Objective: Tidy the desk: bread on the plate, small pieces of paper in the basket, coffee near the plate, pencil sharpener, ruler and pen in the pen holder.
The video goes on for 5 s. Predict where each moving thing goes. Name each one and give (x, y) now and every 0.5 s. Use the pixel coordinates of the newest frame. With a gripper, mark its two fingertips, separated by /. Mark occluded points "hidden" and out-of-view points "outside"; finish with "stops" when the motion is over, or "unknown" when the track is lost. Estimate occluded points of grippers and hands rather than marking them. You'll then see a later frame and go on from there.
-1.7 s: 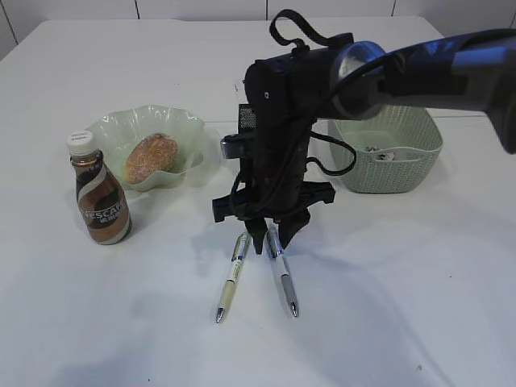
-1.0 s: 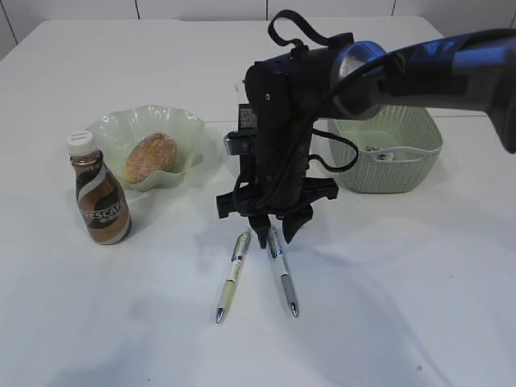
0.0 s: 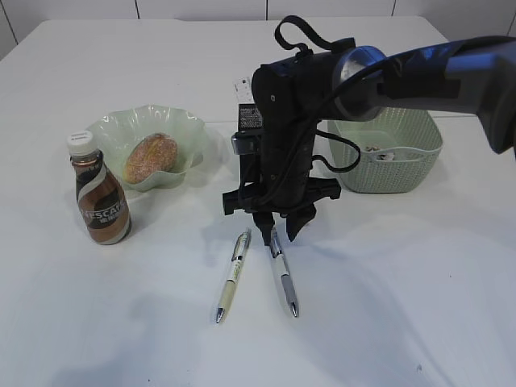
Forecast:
robot's right gripper: (265, 240)/(288, 236) (263, 237)/(286, 234) (264, 241)/(286, 238) (265, 241)/(287, 237) (267, 243)/(289, 240) (267, 243)/(289, 240) (264, 245)/(287, 241) (265, 249)/(287, 244) (267, 249)/(289, 244) (266, 247)/(288, 242) (263, 251)/(285, 246)

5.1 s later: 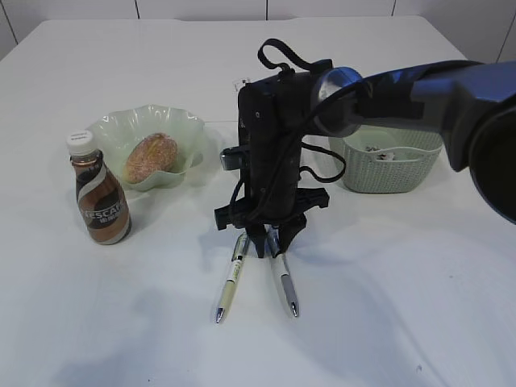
white pen with gray grip: (284, 271) (283, 270) (284, 271) (284, 271) (284, 271) (280, 264) (275, 253) (270, 227) (267, 173) (264, 119) (260, 71)
robot's right gripper: (261, 251)/(283, 246) (258, 244)/(280, 239) (263, 246)/(282, 241) (265, 246)/(281, 242) (264, 247)/(280, 243) (265, 248)/(279, 245) (267, 248)/(272, 246) (251, 204)/(255, 203) (233, 139)/(238, 138) (260, 77)/(265, 76) (255, 44)/(260, 43)

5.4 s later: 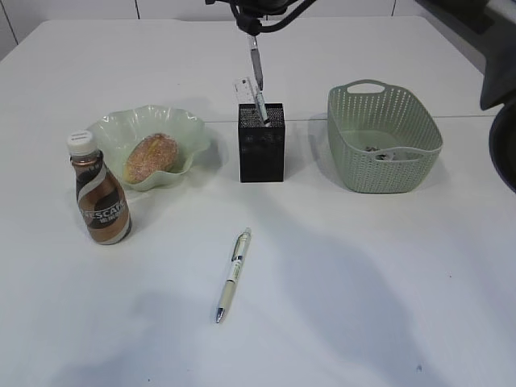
white pen with gray grip: (254, 46) (258, 78) (256, 90) (261, 66) (266, 43) (270, 26) (277, 2) (263, 2) (259, 28) (256, 40) (253, 55)
robot's right gripper: (253, 12)/(258, 12) (257, 44)/(261, 43) (254, 58)/(258, 58) (254, 50)/(258, 50) (261, 11)/(265, 10) outside outside outside (254, 3)/(258, 3) (256, 4)/(261, 3) (255, 30)/(259, 29)

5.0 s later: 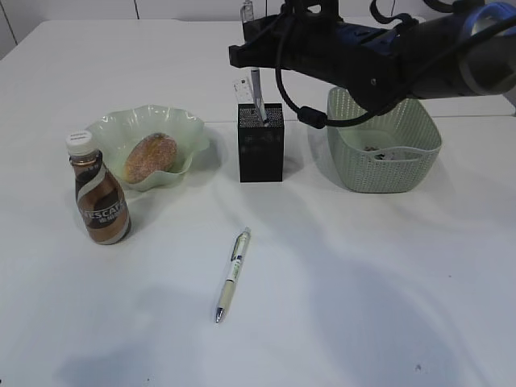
white pen with gray grip: (253, 56) (253, 57) (247, 52) (254, 72) (253, 90) (253, 91) (253, 92) (253, 93) (249, 111) (244, 130) (244, 130)
robot's right gripper: (255, 30)/(259, 29) (257, 35)/(261, 34) (253, 31)/(257, 29) (256, 50)/(260, 48) (256, 73)/(260, 72) (256, 73)/(260, 72) (256, 74)/(260, 73) (256, 77)/(260, 75) (247, 80)/(270, 72) (248, 49)/(276, 41) (283, 25)/(315, 16)

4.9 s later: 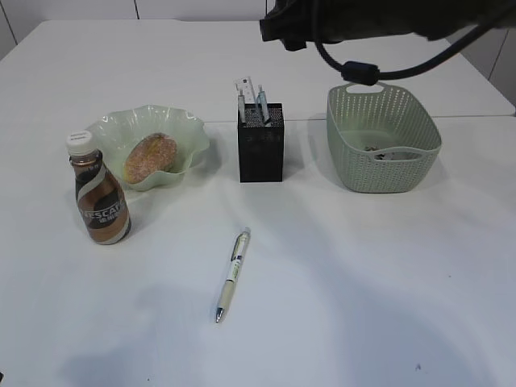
robot's left gripper: outside outside outside outside/(3, 370) (12, 337)/(34, 343) (99, 236)/(120, 241) (221, 286)/(242, 303) (243, 261)/(262, 277) (223, 216)/(245, 227) (230, 231)/(260, 242) (236, 233)/(267, 241)
robot's right gripper: (271, 26)/(303, 17) (320, 83)/(355, 74) (331, 132)/(367, 125) (367, 155)/(403, 143) (439, 101)/(479, 92) (506, 159)/outside outside outside outside (495, 203)/outside (485, 208)/outside

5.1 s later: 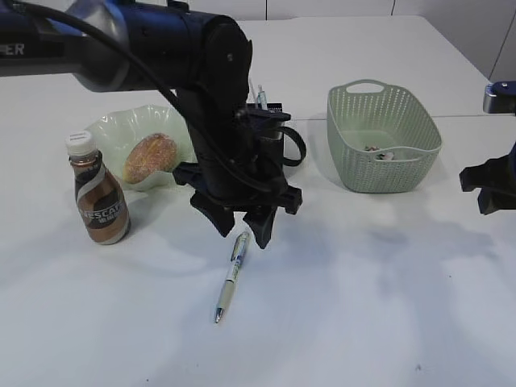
robot's left gripper: (237, 234)/(268, 242) (229, 239)/(259, 247) (227, 229)/(257, 235) (240, 222)/(269, 227) (241, 222)/(268, 226) (237, 232)/(264, 236) (240, 233)/(266, 238) (230, 230)/(256, 237) (230, 237)/(256, 243) (232, 240)/(257, 246) (232, 237)/(257, 241)

